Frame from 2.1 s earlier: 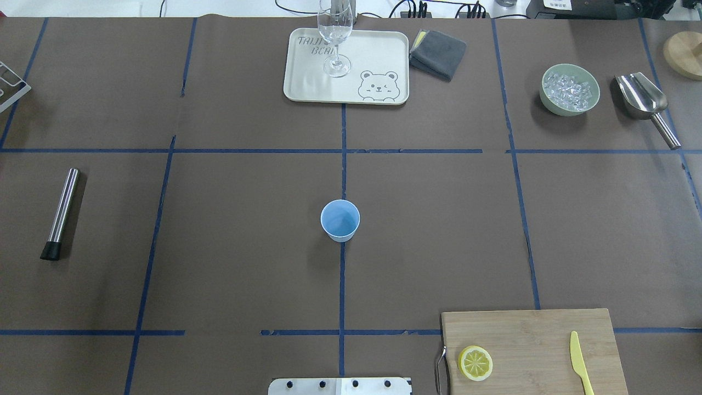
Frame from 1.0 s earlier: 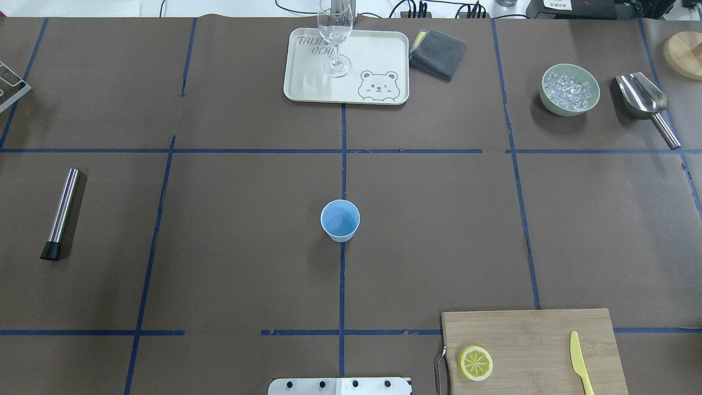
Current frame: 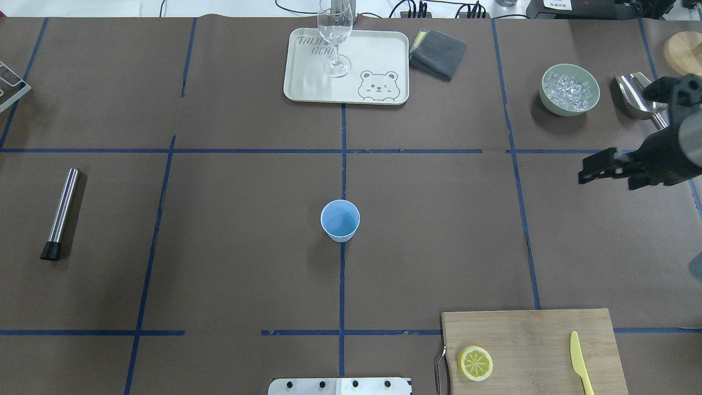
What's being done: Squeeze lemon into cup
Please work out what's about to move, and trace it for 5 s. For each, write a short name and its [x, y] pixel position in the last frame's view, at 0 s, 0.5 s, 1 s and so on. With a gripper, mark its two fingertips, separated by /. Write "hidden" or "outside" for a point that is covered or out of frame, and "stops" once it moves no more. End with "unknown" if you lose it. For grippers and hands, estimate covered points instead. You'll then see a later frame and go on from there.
robot's right gripper: [578, 182]/[622, 188] [498, 252]/[544, 259] [463, 316]/[509, 324] [454, 362]/[500, 367] [456, 369]/[501, 372] [455, 370]/[500, 373] [455, 363]/[499, 366] [450, 361]/[495, 364] [450, 361]/[494, 364] [452, 359]/[487, 362] [455, 354]/[483, 356]

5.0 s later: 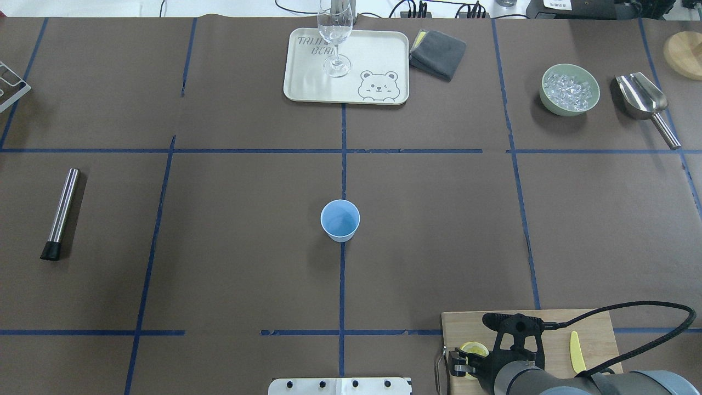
lemon slice: [474, 359] [468, 354] [472, 350] [472, 341] [470, 324] [434, 290] [375, 221] [339, 196] [335, 209] [339, 219] [340, 224]
lemon slice: [474, 359] [472, 352] [474, 348] [476, 334] [482, 322] [487, 320] hidden hidden hidden hidden hidden
lemon slice: [473, 362] [472, 363] [475, 363] [485, 365] [487, 364] [487, 364] hidden [487, 364] stops
robot's right gripper: [455, 354]/[483, 356] [459, 348]/[476, 350] [461, 346]/[476, 347] [457, 339]/[479, 342] [455, 318]/[478, 324] [418, 278]/[440, 285] [365, 209]/[387, 216] [329, 182]/[351, 188] [325, 202]/[347, 208] [328, 210]/[352, 216] [324, 211]/[356, 219]

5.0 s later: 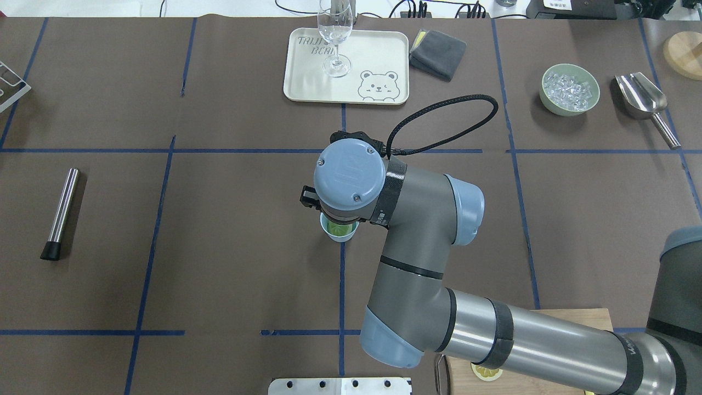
steel muddler with black tip: [61, 214] [61, 214] [61, 214] [61, 214] [61, 214] [61, 214] [61, 214] [61, 214] [63, 210] [71, 160] [96, 119]
robot's left gripper: outside outside outside [9, 163]/[51, 163] [37, 187]/[78, 185] [43, 194]/[81, 194] [49, 191]/[87, 191] [61, 193]/[80, 193] [66, 190]/[78, 190] [73, 140]/[86, 142] [76, 70]/[91, 72]
robot's right gripper: [324, 211]/[357, 219] [324, 207]/[367, 219] [400, 191]/[446, 198] [488, 151]/[535, 152] [594, 121]/[638, 120] [631, 114]/[672, 115] [634, 117]/[675, 117] [634, 118]/[675, 118] [635, 118]/[677, 119] [640, 120]/[682, 120] [646, 125]/[689, 124]

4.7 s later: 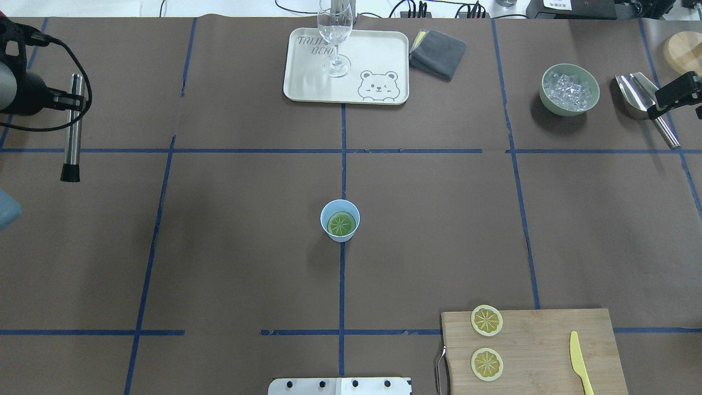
steel muddler with black tip: [73, 128] [116, 110] [159, 93] [201, 75] [242, 80] [265, 110] [311, 149] [329, 171] [337, 188] [340, 195] [340, 199]
robot's left gripper: [71, 104]/[85, 106] [93, 55]/[109, 56] [154, 52]/[170, 54] [189, 46]/[205, 48] [230, 53]/[245, 54] [261, 104]/[277, 106] [306, 130]/[322, 133] [319, 145]/[335, 148] [331, 165]/[346, 169] [335, 174]/[350, 178] [335, 179]/[349, 183]
robot's right gripper: [644, 121]/[686, 121] [647, 125]/[690, 125] [646, 124]/[689, 123] [647, 124]/[690, 124] [690, 125]/outside outside outside stops

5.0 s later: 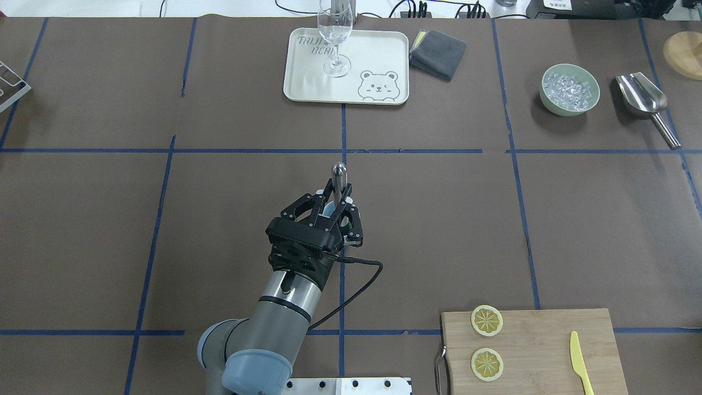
steel muddler with black tip: [340, 199] [339, 201] [339, 202] [340, 194] [333, 167] [307, 160] [271, 164] [196, 170] [107, 206] [72, 207] [64, 224]
robot's left gripper: [335, 179]/[349, 183] [333, 183]/[348, 187] [334, 185]/[348, 189] [336, 173]/[351, 177] [325, 139]/[343, 146] [299, 137]/[315, 148] [268, 134]/[279, 147] [181, 151]/[187, 164] [110, 181]/[116, 191] [76, 179]/[85, 186] [68, 197]/[80, 200]

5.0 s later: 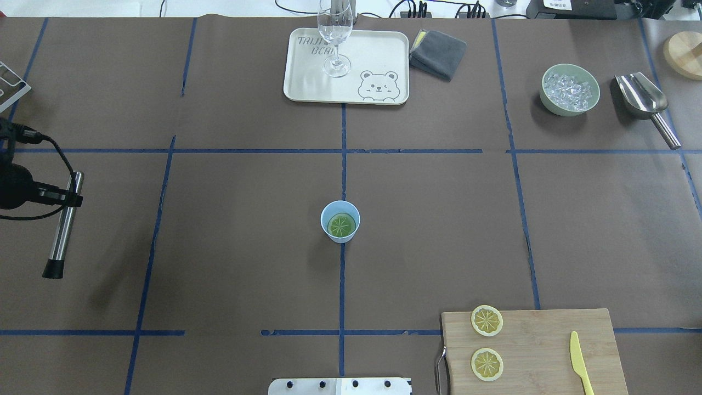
steel muddler with black tip: [64, 225] [72, 223] [81, 221] stops
robot's left gripper: [68, 197]/[80, 200] [83, 197]/[96, 197] [84, 198]/[97, 198] [84, 198]/[98, 198] [67, 195]/[107, 197] [61, 177]/[102, 181] outside/[27, 133] outside outside outside outside

